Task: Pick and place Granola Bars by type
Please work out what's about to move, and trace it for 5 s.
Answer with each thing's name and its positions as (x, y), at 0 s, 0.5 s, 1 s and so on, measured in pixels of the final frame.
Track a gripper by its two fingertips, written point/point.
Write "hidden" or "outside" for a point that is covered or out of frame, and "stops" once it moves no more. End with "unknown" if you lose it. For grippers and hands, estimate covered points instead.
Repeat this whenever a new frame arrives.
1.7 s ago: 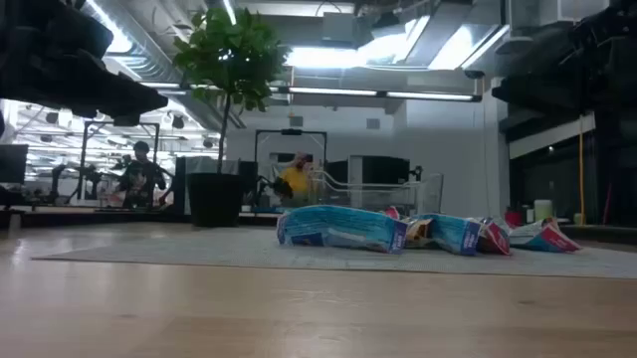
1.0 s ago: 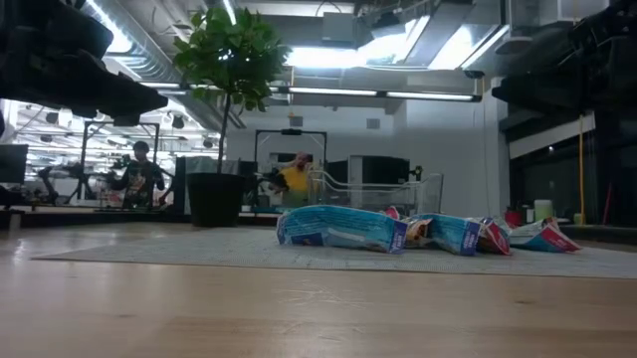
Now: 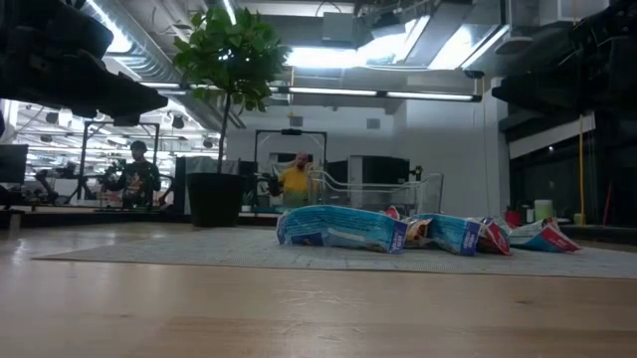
robot's left gripper: (167, 102)/(158, 97) (167, 102)/(158, 97) (167, 102)/(158, 97) (170, 83)/(161, 77) (168, 12)/outside (187, 10)/outside outside (350, 52)/(355, 44) (358, 129)/(363, 125) (347, 173)/(351, 171) (323, 214)/(328, 219)
robot's right gripper: (504, 86)/(495, 93) (504, 86)/(495, 93) (504, 86)/(495, 93) (506, 75)/(496, 89) (514, 28)/(502, 51) (512, 25)/(503, 48) (518, 11)/(511, 34) (518, 11)/(510, 34) (518, 14)/(510, 37) (518, 18)/(510, 40) (520, 24)/(509, 48)

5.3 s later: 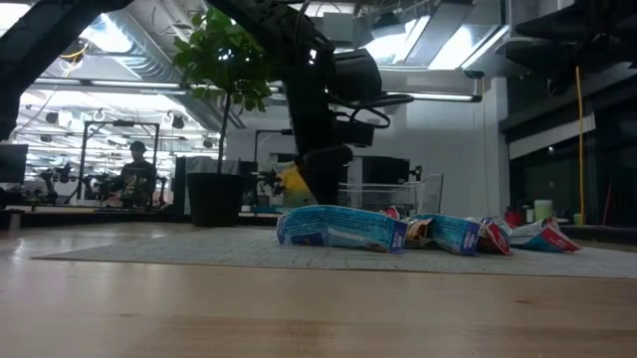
robot's left gripper: (329, 212)/(334, 218) (334, 228)/(339, 235) (334, 220)/(339, 230) (345, 206)/(349, 218) (342, 221)/(346, 232) (345, 226)/(346, 228) (368, 198)/(368, 198) (383, 166)/(383, 166) (381, 182)/(386, 185) (373, 219)/(378, 227) (368, 227)/(371, 233)
robot's right gripper: (519, 31)/(509, 54) (519, 33)/(509, 56) (519, 33)/(509, 56) (519, 40)/(509, 62) (519, 41)/(509, 63) (519, 41)/(509, 64) (519, 41)/(509, 63) (519, 42)/(509, 64) (521, 49)/(511, 71) stops

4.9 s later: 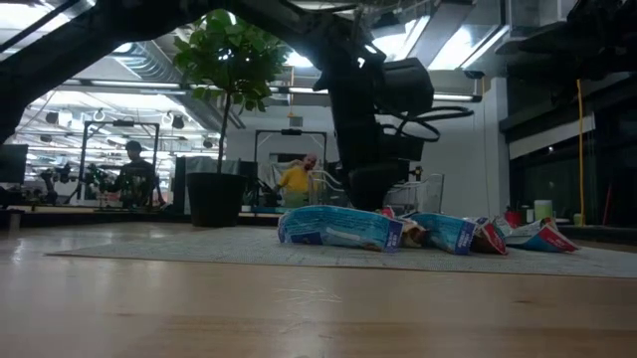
slim teal granola bar: (386, 225) (382, 225) (382, 225) (382, 225) (382, 225) (384, 224) (389, 194) (393, 132) (381, 66) (375, 41) (376, 64)
robot's left gripper: (370, 227)/(374, 234) (358, 224)/(360, 230) (366, 198)/(371, 207) (362, 219)/(367, 228) (355, 223)/(359, 233) (357, 233)/(360, 238) (368, 209)/(368, 210) (385, 139)/(386, 139) (372, 58)/(373, 57) (369, 50)/(370, 50) (366, 67)/(367, 67)

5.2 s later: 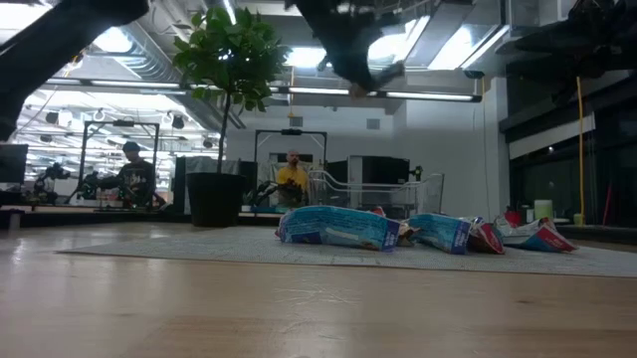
slim teal granola bar: (377, 80) (386, 135) (383, 173) (383, 192) (382, 212) stops
robot's left gripper: (370, 90)/(371, 90) (380, 143)/(381, 143) (374, 180)/(375, 180) (364, 191)/(365, 192) (362, 188)/(368, 190) (381, 144)/(389, 145) (399, 80)/(404, 77) (375, 51)/(375, 45) (355, 42)/(351, 31) (372, 68)/(369, 57) (352, 166)/(355, 161)

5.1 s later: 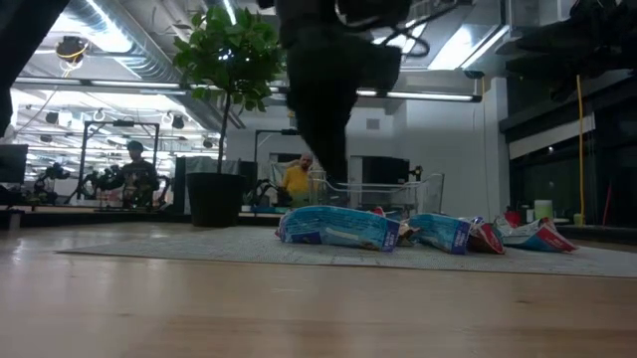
large blue granola bar: (338, 228) (338, 228) (337, 228) (333, 228) (330, 214) (326, 159) (304, 88) (254, 51) (214, 21) hidden hidden
robot's left gripper: (338, 183)/(339, 181) (335, 196)/(332, 201) (336, 215)/(331, 220) (334, 236)/(329, 242) (329, 239)/(329, 239) (321, 180)/(321, 179) (328, 88)/(328, 88) (282, 57)/(282, 56) (201, 39)/(201, 38) (80, 5)/(79, 3) outside

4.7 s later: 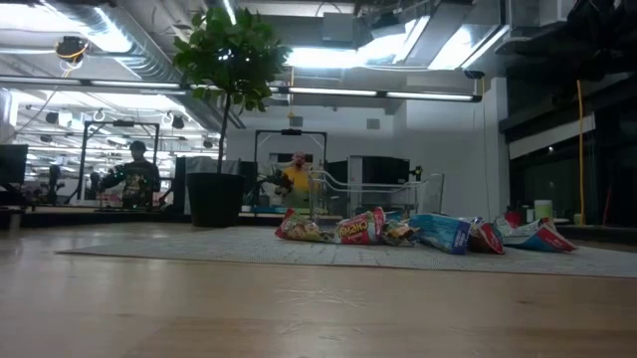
robot's left gripper: outside outside outside outside outside outside outside outside (70, 6)/outside (175, 32)/(175, 19) (281, 32)/(277, 14)

